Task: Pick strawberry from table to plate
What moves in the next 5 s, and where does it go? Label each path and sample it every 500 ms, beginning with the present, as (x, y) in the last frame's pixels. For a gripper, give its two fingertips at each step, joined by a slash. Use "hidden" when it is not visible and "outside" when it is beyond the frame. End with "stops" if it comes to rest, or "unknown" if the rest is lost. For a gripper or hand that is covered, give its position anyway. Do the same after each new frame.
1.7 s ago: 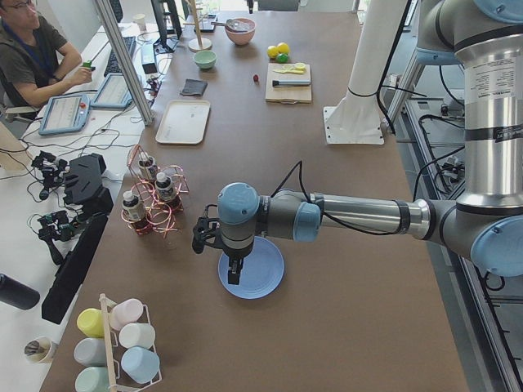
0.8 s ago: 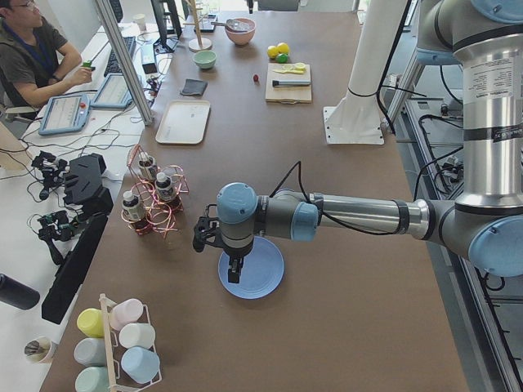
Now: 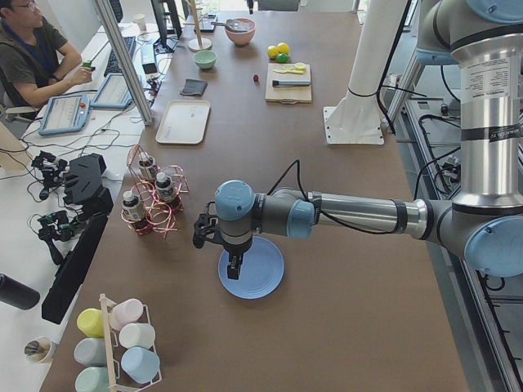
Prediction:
robot's left gripper: (236, 274)/(241, 245) (235, 273)/(241, 244) (236, 273)/(242, 245) (234, 271)/(240, 243) (233, 273)/(240, 245) (233, 277)/(239, 249) (228, 289)/(235, 261) (226, 300)/(233, 274) (229, 304)/(236, 280) (233, 304)/(239, 284) (236, 296)/(237, 291)

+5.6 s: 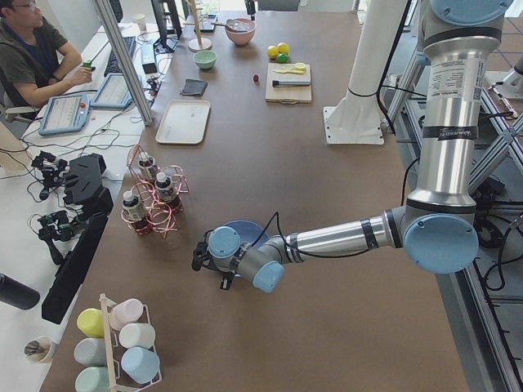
blue plate: (241, 249) (244, 200) (246, 150) (254, 128) (261, 119) (265, 118) stops
small red strawberry: (256, 78) (256, 78) (256, 78) (256, 78) (256, 78) (256, 78) (256, 78) (256, 79) (254, 85) (256, 95) (264, 109)
robot's left gripper: (229, 269)/(230, 267) (228, 212)/(228, 211) (243, 167)/(243, 166) (256, 142)/(256, 142) (266, 136)/(266, 135) (269, 134)/(269, 134) (271, 134)/(271, 134) (272, 135)/(271, 132) (266, 142)/(263, 126) (248, 153)/(246, 137) (236, 168)/(235, 151)
robot's right gripper: (253, 24)/(250, 19) (245, 34)/(243, 28) (244, 53)/(243, 47) (251, 71)/(249, 64) (255, 77)/(253, 69) (258, 81)/(256, 74) (257, 83)/(255, 76) (257, 82)/(256, 80) (252, 84)/(251, 82) (258, 101)/(258, 99) (267, 118)/(267, 115)

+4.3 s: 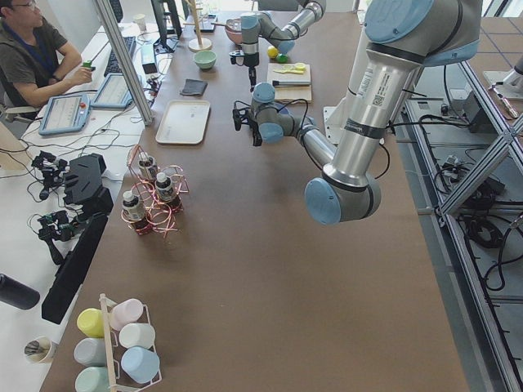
small red strawberry: (253, 90) (261, 104) (269, 117) stops
robot's left gripper: (255, 146)/(252, 130) (238, 165)/(237, 147) (235, 170)/(234, 153) (235, 171)/(234, 153) (235, 172)/(234, 154) (234, 182)/(234, 163) (228, 220)/(232, 197) (235, 264)/(242, 238) (240, 287)/(245, 258) (241, 291)/(246, 261) (240, 298)/(245, 268)
robot's right gripper: (254, 94)/(254, 91) (264, 114)/(264, 111) (269, 121)/(269, 118) (269, 122)/(269, 119) (269, 122)/(269, 115) (261, 106)/(261, 98) (250, 63)/(249, 56) (258, 23)/(255, 17) (263, 9)/(259, 2) stops

